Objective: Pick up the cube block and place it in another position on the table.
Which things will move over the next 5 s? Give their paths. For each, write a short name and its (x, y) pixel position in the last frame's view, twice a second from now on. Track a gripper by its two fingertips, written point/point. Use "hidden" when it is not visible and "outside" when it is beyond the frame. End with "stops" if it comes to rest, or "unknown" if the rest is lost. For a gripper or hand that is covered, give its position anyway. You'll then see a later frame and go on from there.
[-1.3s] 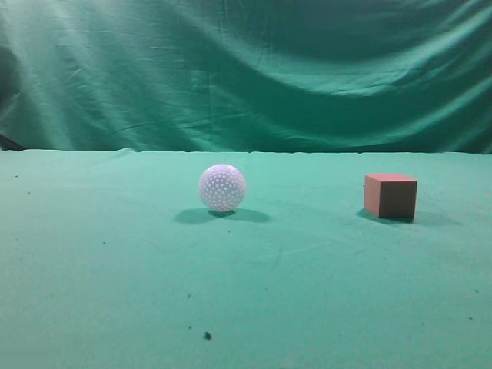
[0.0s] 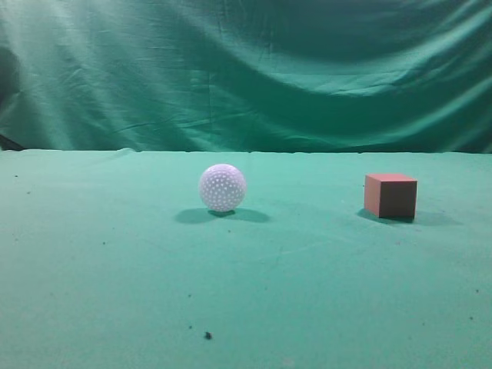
reddish-brown cube block: (391, 195) (391, 195) (391, 195) (391, 195) (391, 195) (410, 149) (428, 118) (420, 163) (419, 168) stops
black robot gripper: outside outside outside (408, 116)/(434, 118) (381, 160)/(436, 157) (388, 149)/(446, 144) (415, 122)/(451, 120) (414, 132)/(444, 131) (431, 40)/(449, 40) outside outside

